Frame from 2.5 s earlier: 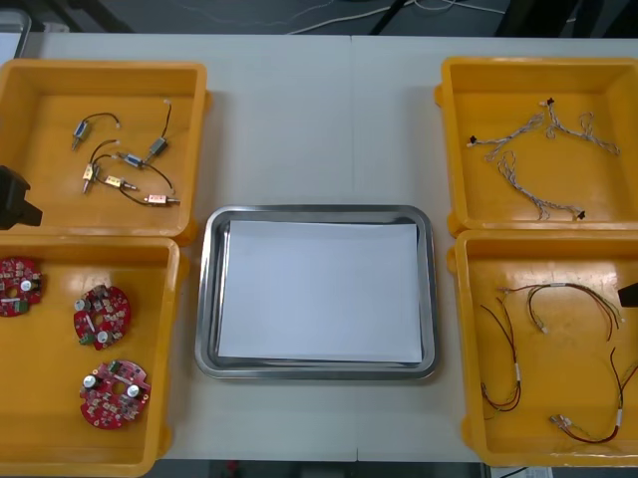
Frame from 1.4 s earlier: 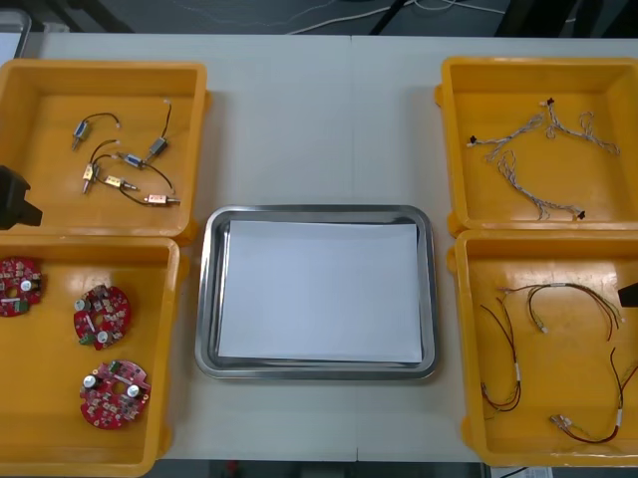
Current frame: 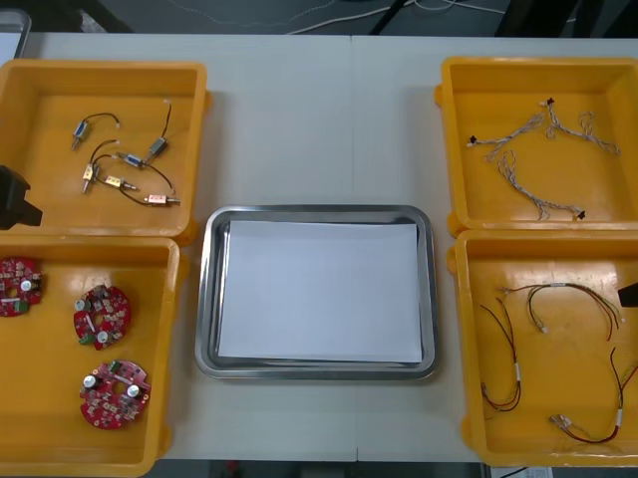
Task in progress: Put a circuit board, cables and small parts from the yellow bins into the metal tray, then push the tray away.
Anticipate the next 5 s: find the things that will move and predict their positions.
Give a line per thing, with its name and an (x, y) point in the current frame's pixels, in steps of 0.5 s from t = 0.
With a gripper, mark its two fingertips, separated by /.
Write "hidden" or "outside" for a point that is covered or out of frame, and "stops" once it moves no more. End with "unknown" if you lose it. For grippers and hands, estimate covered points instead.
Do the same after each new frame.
robot's left gripper: (37, 220)/outside (37, 220)/outside (37, 220)/outside (36, 242)/outside (28, 272)/outside (26, 289)/outside (38, 283)/(1, 288) (30, 287)/outside (29, 290)/outside (58, 304)/(22, 307) (74, 319)/(38, 319)
robot's right gripper: (621, 301)/outside (621, 301)/outside (622, 319)/outside (625, 332)/outside (635, 343)/outside (632, 356)/outside (608, 362)/outside (608, 374)/outside (605, 377)/outside (597, 377)/(630, 392) (612, 384)/(613, 384)

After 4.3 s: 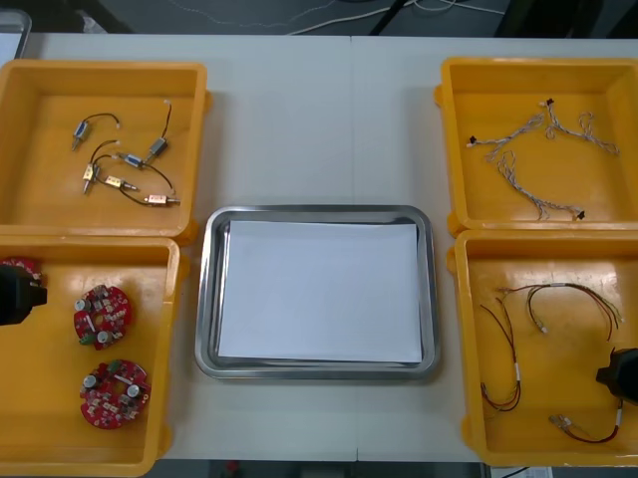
red, black and yellow cable: (604, 408) (604, 408) (600, 397) (597, 386) (594, 373) stops
robot's left gripper: (42, 296)/(4, 300) (70, 316)/(33, 316) (72, 330)/(35, 331) (92, 358)/(59, 355) (89, 369)/(56, 367) (99, 373)/(67, 371) (96, 380)/(64, 376) (101, 382)/(69, 378) (98, 391)/(66, 386) (106, 392)/(73, 388) (105, 393)/(72, 388)
robot's right gripper: (600, 378)/(633, 393) (607, 381)/(618, 386) (611, 381)/(612, 382) (605, 356)/(605, 356) (600, 335)/(600, 336) (580, 328)/(613, 339) (584, 340)/(620, 347) (597, 367)/(633, 372) (594, 375)/(630, 379) (595, 375)/(630, 378) (586, 380)/(620, 382)

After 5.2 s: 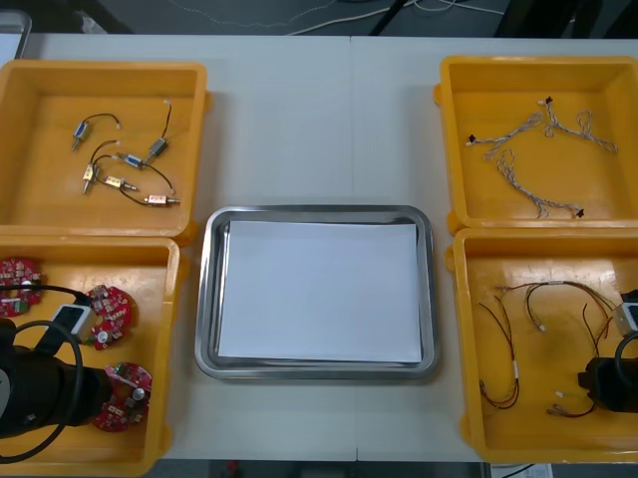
round red circuit board: (119, 397) (119, 397) (119, 398) (118, 399) (114, 397) (103, 392) (86, 383) (70, 377) (49, 367) (51, 358) (51, 358)
red, black and yellow cable: (592, 369) (594, 369) (594, 365) (600, 356) (612, 323) (605, 303) (581, 291) (555, 278) (534, 280) stops
robot's left gripper: (107, 394)/(74, 389) (111, 392)/(79, 387) (108, 388)/(75, 383) (111, 391)/(78, 386) (97, 389)/(86, 388) (84, 385)/(73, 384) (74, 377)/(63, 377) (54, 368)/(43, 367) (31, 358)/(20, 357) (33, 352)/(22, 351) (39, 350)/(16, 347)
robot's right gripper: (581, 380)/(614, 382) (595, 381)/(600, 381) (595, 378)/(596, 378) (611, 374)/(612, 374) (631, 335)/(632, 335) (620, 319)/(621, 319) (599, 298)/(600, 298) (566, 287)/(567, 287) (551, 290)/(551, 289) stops

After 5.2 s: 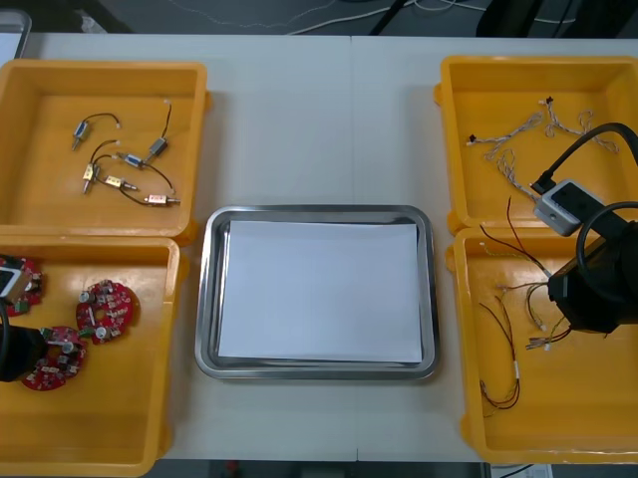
robot's left gripper: (43, 350)/(15, 346) (23, 356)/outside (36, 331)/(6, 326) (41, 341)/(14, 336) (47, 333)/(20, 329) (48, 333)/(23, 329) (53, 336)/(29, 332) (54, 335)/(36, 332) (50, 328)/(40, 327) stops

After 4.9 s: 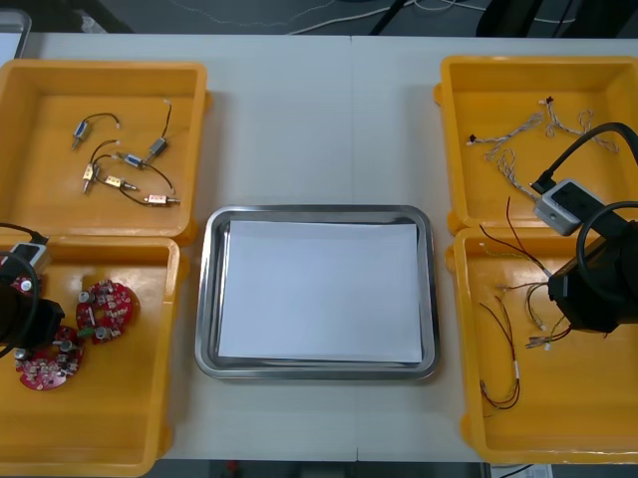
round red circuit board: (50, 357) (50, 357) (49, 357) (42, 341) (80, 307) (154, 283) (231, 290) (263, 324) (263, 328) (259, 328) (255, 328)
robot's left gripper: (52, 329)/(38, 327) (46, 331)/(41, 331) (50, 328)/(45, 327) (38, 309)/(32, 308) (71, 261)/(65, 261) (161, 247)/(156, 246) (228, 255)/(222, 255) (253, 293)/(248, 292) (265, 293)/(260, 292) (253, 288)/(248, 287) (250, 298)/(245, 298)

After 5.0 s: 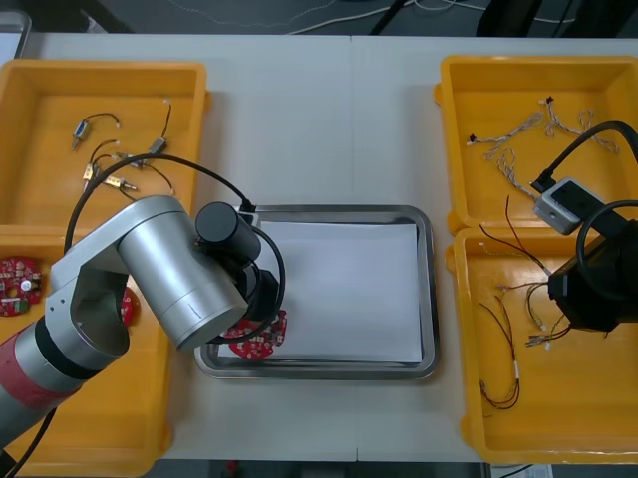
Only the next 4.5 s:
red, black and yellow cable: (536, 279) (536, 279) (536, 279) (536, 279) (536, 279) (527, 273) (462, 285) (406, 301) (366, 315) (350, 326)
robot's left gripper: (249, 298)/(245, 297) (251, 299)/(246, 298) (253, 300)/(243, 298) (269, 301)/(238, 297) (251, 279)/(217, 278) (201, 227)/(166, 233) (120, 204)/(84, 205) (95, 170)/(61, 177) (93, 169)/(59, 174) (85, 167)/(52, 157)
robot's right gripper: (553, 288)/(554, 287) (553, 288)/(554, 287) (553, 288)/(554, 287) (553, 288)/(554, 287) (553, 288)/(554, 287) (544, 283)/(545, 282) (475, 290)/(476, 289) (403, 300)/(404, 299) (374, 304)/(374, 303) (362, 327)/(362, 326)

